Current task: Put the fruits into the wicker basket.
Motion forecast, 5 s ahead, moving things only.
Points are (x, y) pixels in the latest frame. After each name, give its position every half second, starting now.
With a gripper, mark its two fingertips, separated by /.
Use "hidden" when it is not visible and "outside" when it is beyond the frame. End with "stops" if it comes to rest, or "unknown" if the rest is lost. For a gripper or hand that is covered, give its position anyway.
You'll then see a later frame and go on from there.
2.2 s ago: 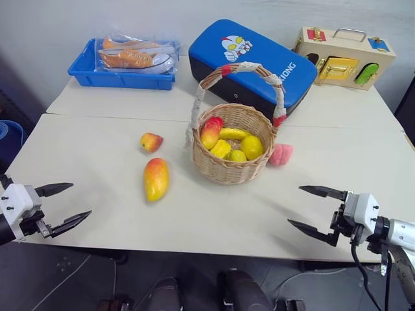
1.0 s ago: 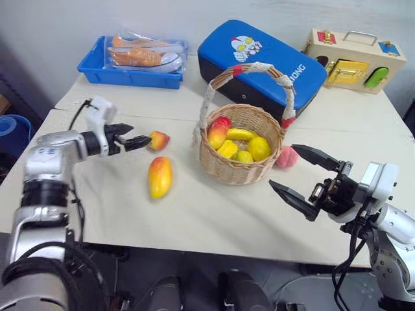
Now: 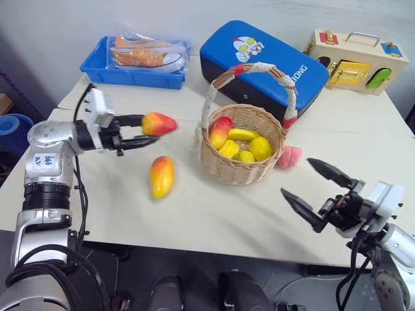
small red-yellow pear: (159, 124) (207, 142) (233, 156) (241, 157) (237, 156) (239, 155) (239, 155) (239, 155) (243, 156) (242, 157) (237, 157)
yellow-red mango: (161, 177) (158, 178) (154, 179) (161, 178) (162, 183) (164, 187) (166, 189) (165, 187) (194, 143) (224, 123) (237, 135)
pink peach: (289, 157) (284, 155) (279, 154) (287, 156) (283, 155) (285, 156) (285, 156) (285, 155) (290, 157) (289, 156) (283, 154)
wicker basket: (243, 138) (238, 138) (233, 137) (242, 138) (237, 137) (239, 137) (239, 137) (239, 137) (243, 138) (242, 138) (236, 137)
left gripper: (154, 118)/(160, 137) (171, 124)/(178, 151) (142, 140)/(154, 166) (74, 184)/(93, 193) (157, 167)/(171, 172) (165, 167)/(171, 171) (161, 165)/(171, 178) (162, 175)/(171, 193) (191, 138)/(201, 159) (210, 115)/(221, 140) (202, 125)/(210, 155)
right gripper: (306, 159)/(281, 189) (319, 148)/(289, 177) (307, 149)/(280, 181) (265, 169)/(254, 211) (268, 161)/(255, 200) (271, 157)/(255, 194) (274, 159)/(259, 196) (276, 163)/(260, 199) (285, 162)/(266, 196) (309, 168)/(284, 198) (336, 174)/(307, 199)

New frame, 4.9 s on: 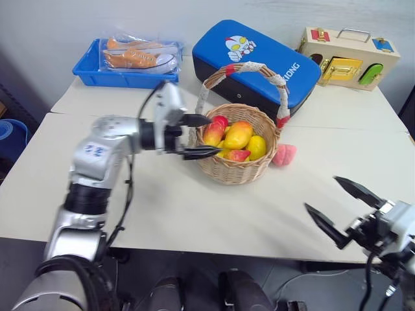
small red-yellow pear: (237, 157) (235, 155) (237, 156) (237, 156) (237, 155) (236, 154) (234, 154) (233, 154) (231, 155) (236, 158) (289, 153)
yellow-red mango: (238, 135) (235, 135) (237, 135) (237, 135) (239, 134) (237, 133) (236, 132) (233, 133) (231, 134) (239, 137) (305, 135)
pink peach: (283, 154) (279, 153) (284, 154) (286, 155) (286, 157) (260, 148) (254, 143) (254, 144) (253, 145) (260, 151) (318, 157)
wicker basket: (237, 137) (234, 137) (236, 137) (236, 137) (237, 136) (236, 135) (234, 134) (231, 135) (230, 136) (238, 138) (307, 132)
left gripper: (213, 121)/(222, 150) (157, 143)/(161, 176) (172, 136)/(175, 173) (184, 132)/(188, 170) (180, 131)/(186, 168) (171, 132)/(179, 167) (160, 132)/(170, 163) (154, 129)/(165, 160) (160, 125)/(170, 157) (163, 127)/(174, 159) (173, 126)/(182, 157)
right gripper: (333, 177)/(304, 203) (346, 165)/(319, 183) (317, 147)/(298, 164) (293, 147)/(281, 161) (289, 146)/(278, 166) (265, 133)/(253, 159) (296, 139)/(280, 165) (322, 138)/(305, 161) (273, 104)/(266, 126) (266, 121)/(265, 128) (346, 130)/(343, 135)

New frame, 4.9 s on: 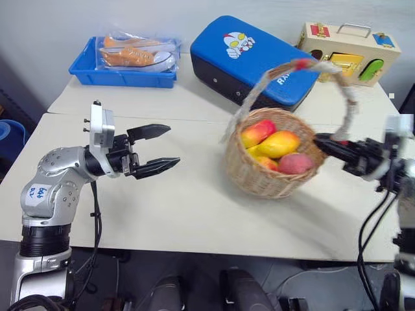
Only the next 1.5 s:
small red-yellow pear: (267, 164) (299, 156) (313, 159) (326, 162)
yellow-red mango: (279, 144) (319, 139) (336, 144) (353, 148)
pink peach: (296, 165) (327, 159) (338, 162) (348, 164)
wicker basket: (280, 144) (318, 135) (332, 139) (346, 143)
left gripper: (171, 128)/(180, 159) (162, 141)/(170, 172) (147, 159)/(156, 190) (133, 178)/(142, 207)
right gripper: (315, 135)/(313, 141) (336, 141)/(332, 154) (324, 154)/(318, 177) (313, 167)/(303, 201)

